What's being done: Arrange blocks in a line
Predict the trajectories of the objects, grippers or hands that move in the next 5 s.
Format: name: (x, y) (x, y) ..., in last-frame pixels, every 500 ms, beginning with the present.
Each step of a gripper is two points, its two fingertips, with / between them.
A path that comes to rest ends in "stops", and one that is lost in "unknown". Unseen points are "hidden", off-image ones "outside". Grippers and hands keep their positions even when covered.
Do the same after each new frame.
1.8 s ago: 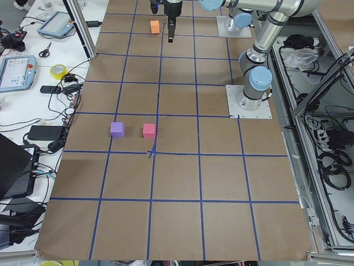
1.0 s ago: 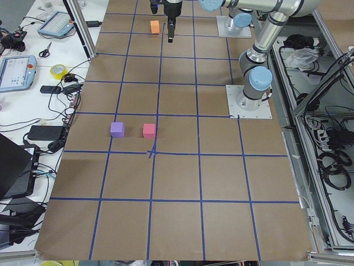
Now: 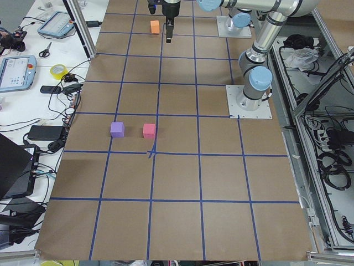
orange block: (155, 27) (155, 27) (155, 27) (155, 27) (155, 27) (154, 29) (152, 33) (150, 37) (149, 42) (150, 49) (151, 53)
robot's right gripper: outside outside (163, 4)/outside (151, 17)/(152, 10) (150, 29)/(151, 22) (154, 31)/(154, 24) (150, 27)/(150, 22) (146, 32)/(147, 27) (148, 48)/(149, 43) (149, 56)/(150, 52) (151, 59)/(152, 54)

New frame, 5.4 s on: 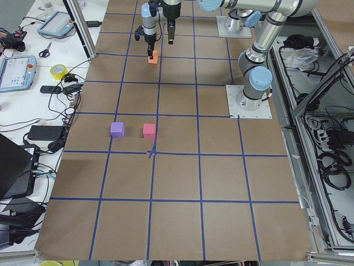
orange block: (153, 57) (153, 57) (153, 57) (153, 57) (153, 57) (153, 57) (153, 57) (153, 57) (151, 58) (145, 62) (140, 66)
robot's left gripper: (171, 44)/(170, 32) (168, 44)/(168, 32) (162, 48)/(163, 35) (156, 51)/(158, 40) (152, 54)/(153, 43) (146, 55)/(147, 44) (148, 57)/(151, 48) (150, 62)/(153, 53) (152, 62)/(154, 55) (150, 56)/(152, 51) (140, 65)/(141, 59)
robot's right gripper: (151, 60)/(153, 54) (150, 57)/(152, 49) (150, 36)/(152, 28) (160, 10)/(161, 2) (167, 4)/outside outside outside outside outside outside outside

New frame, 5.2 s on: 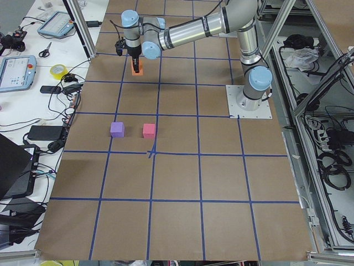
orange block: (137, 68) (136, 91) (134, 115) (133, 126) (132, 127) (132, 127) stops
robot's left gripper: (137, 75)/(137, 69) (137, 110)/(136, 103) (135, 128)/(135, 119) (132, 132)/(133, 124) (131, 132)/(132, 123) (131, 132)/(132, 124) (133, 134)/(134, 126) (133, 135)/(134, 126) (133, 135)/(134, 127) (132, 136)/(134, 123) (137, 121)/(138, 107)

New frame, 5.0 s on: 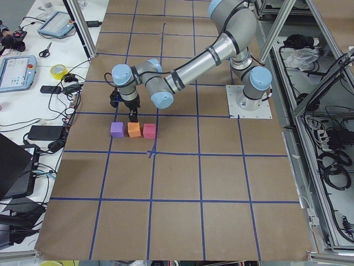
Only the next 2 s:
robot's left gripper: (136, 123)/(138, 109) (146, 92)/(148, 78) (156, 60)/(158, 47) (163, 39)/(165, 28) (168, 33)/(169, 21)

